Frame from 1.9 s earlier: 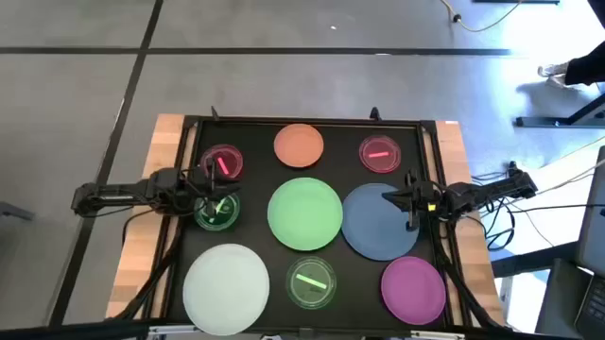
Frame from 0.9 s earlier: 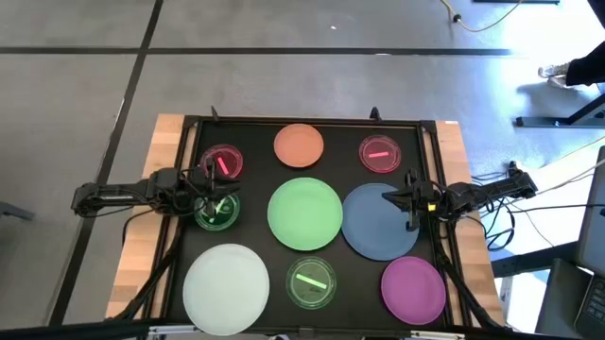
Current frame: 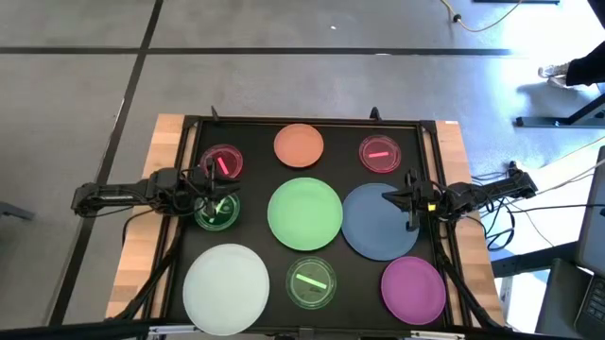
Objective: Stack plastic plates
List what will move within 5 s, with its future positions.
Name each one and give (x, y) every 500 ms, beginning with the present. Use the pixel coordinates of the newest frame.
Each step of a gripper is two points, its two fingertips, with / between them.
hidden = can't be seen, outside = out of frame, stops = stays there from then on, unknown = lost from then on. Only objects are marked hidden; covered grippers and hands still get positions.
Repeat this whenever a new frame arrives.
left gripper: (240, 180)/(240, 187) (240, 180)/(240, 187) (240, 178)/(240, 185) (225, 164)/(225, 171) (239, 175)/(239, 182) (253, 186)/(253, 193) (268, 203)/(267, 211) (282, 221)/(281, 229) (281, 230)/(280, 237) (262, 231)/(261, 239) (248, 222)/(247, 231)
right gripper: (381, 195)/(381, 194) (381, 195)/(381, 194) (382, 189)/(382, 187) (371, 195)/(371, 193) (361, 205)/(360, 197) (351, 215)/(350, 202) (345, 223)/(343, 210) (339, 231)/(336, 217) (321, 235)/(320, 221) (292, 242)/(291, 228) (267, 255)/(265, 242)

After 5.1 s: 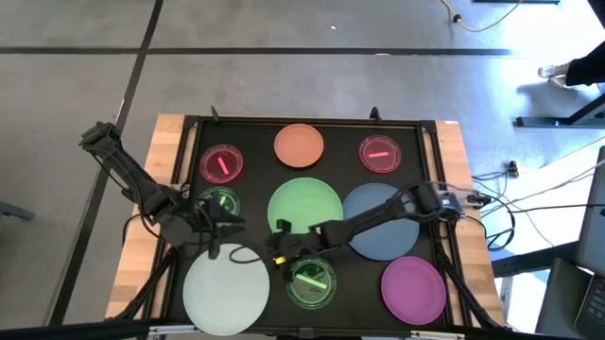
white plastic plate: (226, 289) (225, 290) (223, 288) (233, 288) (245, 289) (258, 291) (260, 291) (260, 289) (259, 288) (266, 278) (279, 267)
transparent green plate: (311, 282) (311, 282) (311, 282) (319, 279) (329, 275) (339, 271) stops
left gripper: (246, 220)/(245, 229) (247, 218)/(246, 226) (247, 217)/(247, 226) (247, 217)/(247, 225) (247, 217)/(247, 225) (247, 217)/(247, 225) (247, 217)/(247, 225) (248, 218)/(248, 226) (248, 217)/(248, 225) (249, 214)/(249, 221) (250, 210)/(250, 217)
right gripper: (262, 258)/(260, 246) (259, 268)/(258, 254) (258, 272)/(257, 257) (258, 267)/(257, 255) (258, 261)/(256, 251) (257, 255)/(255, 247) (257, 252)/(255, 246) (257, 250)/(255, 245) (257, 248)/(256, 244) (261, 239)/(260, 235) (270, 230)/(269, 226)

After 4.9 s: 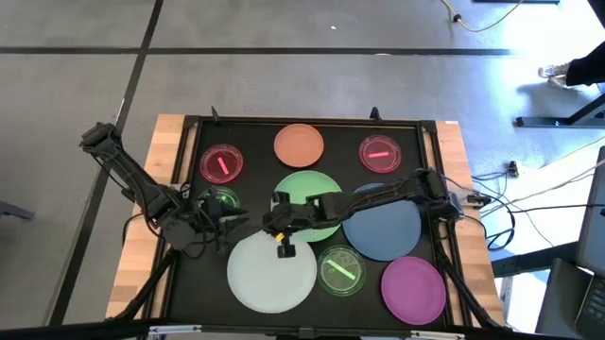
white plastic plate: (272, 270) (305, 255) (338, 240) (371, 225) (383, 226) (377, 241) (374, 232) (373, 242) stops
blue plastic plate: (381, 221) (381, 221) (381, 221) (381, 221) (380, 227) (376, 244) (374, 246) (374, 246) hidden hidden hidden
transparent green plate: (341, 270) (342, 270) (343, 271) (344, 271) (340, 277) (330, 292) stops
left gripper: (250, 211)/(250, 218) (250, 207)/(251, 215) (251, 204)/(251, 211) (251, 200)/(252, 208) (255, 199)/(256, 207) (259, 190)/(261, 198) (264, 190)/(265, 198) (265, 195)/(266, 202) stops
right gripper: (264, 232)/(263, 229) (297, 219)/(296, 215) (330, 205)/(329, 201) (363, 192)/(362, 188) (378, 194)/(377, 190) (373, 203)/(373, 199) (372, 195)/(372, 191) (370, 203)/(371, 196) (364, 210)/(365, 202) (358, 218)/(359, 207) (352, 225)/(353, 212)

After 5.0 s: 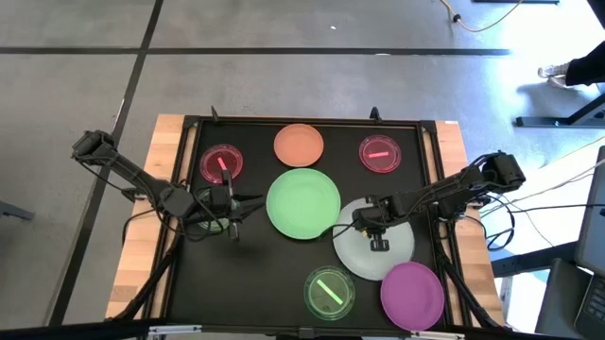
white plastic plate: (373, 238) (373, 221) stops
light green plastic plate: (303, 203) (298, 201) (297, 200) (297, 200) (297, 200) (302, 194) (322, 200) (345, 209) (368, 217) (373, 219) (373, 219)
right gripper: (352, 225)/(353, 212) (345, 211)/(345, 199) (324, 222)/(323, 209) (312, 232)/(309, 221) (307, 234)/(305, 227) (307, 224)/(306, 220) (322, 231)/(321, 227) (341, 241)/(340, 237) (360, 252)/(359, 248) (366, 260)/(364, 254) (369, 267)/(365, 259)

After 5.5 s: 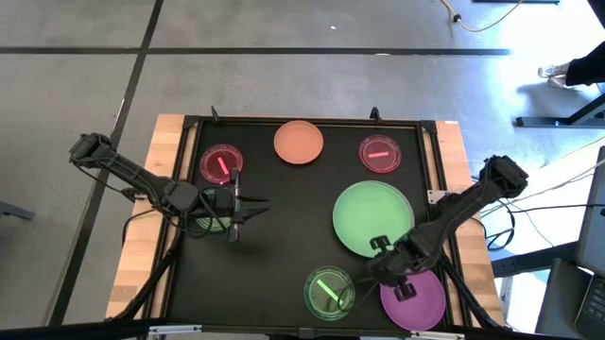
purple plastic plate: (413, 297) (413, 297) (412, 303) (407, 307) (389, 304) (379, 302) (380, 304) (378, 302) (369, 266) (364, 221) (366, 220)
right gripper: (372, 274)/(367, 263) (382, 280)/(375, 271) (382, 284)/(378, 279) (379, 285)/(376, 281) (367, 281)/(364, 275) (359, 278)/(356, 273) (358, 281)/(356, 277) (359, 277)/(357, 274) (360, 240)/(358, 236) (367, 194)/(365, 190) (369, 193)/(366, 188)

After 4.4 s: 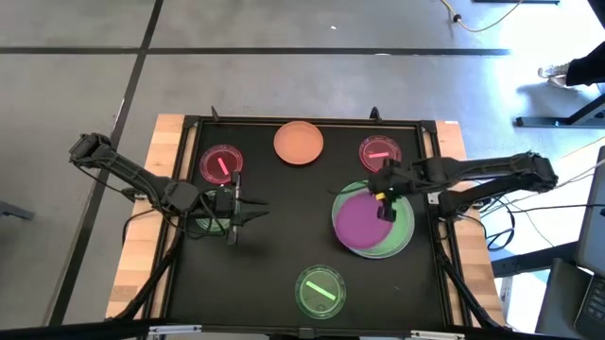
small orange plate: (298, 143) (298, 143) (298, 143) (298, 143) (298, 143) (298, 143) (298, 143) (296, 145) (298, 153) (321, 179) (344, 205)
left gripper: (269, 203)/(269, 212) (269, 203)/(269, 211) (269, 202)/(269, 211) (280, 191)/(280, 199) (287, 173)/(290, 181) (289, 161)/(293, 170) (289, 160)/(292, 166) (287, 162)/(289, 165) (289, 170)/(290, 173) (305, 190)/(307, 193) (326, 214)/(327, 217)
right gripper: (367, 194)/(365, 190) (368, 193)/(366, 189) (370, 193)/(367, 187) (363, 195)/(363, 186) (343, 210)/(343, 199) (333, 220)/(333, 209) (332, 222)/(332, 211) (332, 222)/(332, 210) (337, 223)/(338, 211) (356, 232)/(354, 220) (368, 239)/(366, 227)

